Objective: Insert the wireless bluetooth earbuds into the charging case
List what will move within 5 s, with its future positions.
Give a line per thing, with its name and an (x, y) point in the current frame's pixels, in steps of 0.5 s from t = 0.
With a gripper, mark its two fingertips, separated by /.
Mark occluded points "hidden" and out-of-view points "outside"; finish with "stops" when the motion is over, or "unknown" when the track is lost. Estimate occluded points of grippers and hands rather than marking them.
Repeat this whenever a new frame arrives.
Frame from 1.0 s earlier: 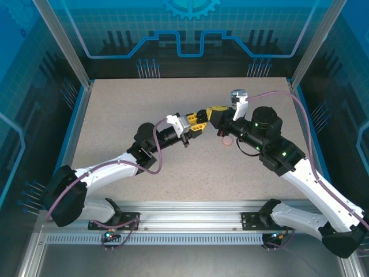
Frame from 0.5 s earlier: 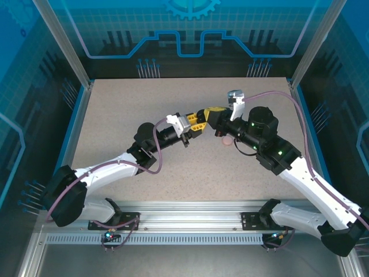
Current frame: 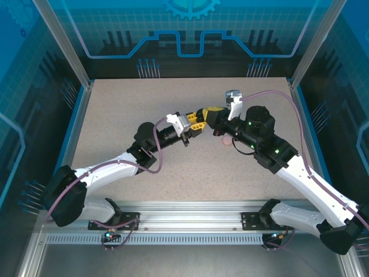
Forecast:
black earbud charging case: (201, 115) (202, 115) (202, 115) (202, 115) (202, 116) (201, 123) (201, 126) (199, 127) (196, 135) (193, 138) (191, 140)
black wireless earbud: (203, 117) hidden hidden hidden (203, 117) (203, 124) (203, 126) hidden hidden hidden hidden
robot's left gripper: (203, 117)/(205, 121) (203, 117)/(205, 121) (203, 118)/(205, 122) (202, 116)/(205, 120) (202, 117)/(205, 121) (201, 126)/(203, 130) (201, 128)/(203, 132) (199, 125)/(201, 128) (194, 135)/(197, 136) (197, 145)/(200, 145) (196, 145)/(198, 144)
robot's right gripper: (206, 110)/(207, 110) (205, 114)/(205, 114) (203, 115)/(206, 114) (200, 110)/(212, 107) (218, 93)/(230, 92) (202, 102)/(206, 102) (201, 118)/(204, 117) (221, 116)/(230, 116) (226, 137)/(235, 139) stops

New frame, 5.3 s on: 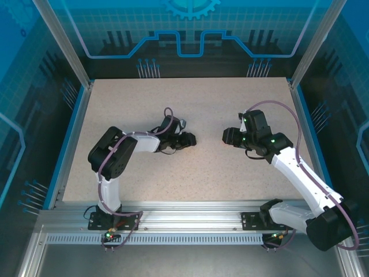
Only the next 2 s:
robot's left gripper: (190, 144)/(195, 142) (167, 137)/(176, 132) (140, 115)/(158, 114) (114, 127)/(136, 127) (120, 136)/(140, 136)
robot's right gripper: (226, 135)/(235, 137) (225, 133)/(240, 136) (240, 119)/(262, 124) (250, 130)/(271, 131) (243, 131)/(263, 130)

